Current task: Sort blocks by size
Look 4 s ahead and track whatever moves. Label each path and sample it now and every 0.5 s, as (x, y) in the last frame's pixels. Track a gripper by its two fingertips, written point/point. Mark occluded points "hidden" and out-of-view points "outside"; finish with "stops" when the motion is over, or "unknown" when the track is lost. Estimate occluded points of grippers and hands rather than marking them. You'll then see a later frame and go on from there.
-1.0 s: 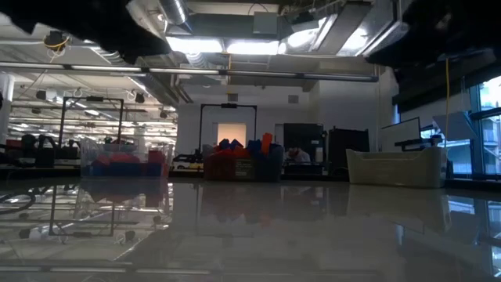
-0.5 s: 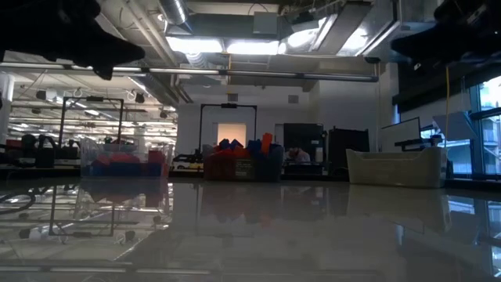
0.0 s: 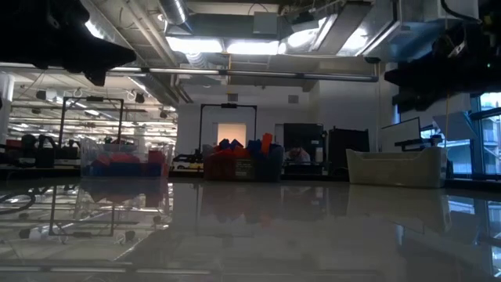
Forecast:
robot's left gripper: (136, 57)/(135, 56) (134, 74)/(133, 73) (127, 69)/(127, 69) stops
robot's right gripper: (385, 75)/(385, 75) (382, 89)/(382, 89) (390, 81)/(389, 81) (390, 80)/(389, 80) (390, 75)/(390, 75) (431, 42)/(430, 42) (431, 49)/(430, 50) (422, 55)/(421, 55) (394, 79)/(394, 79)

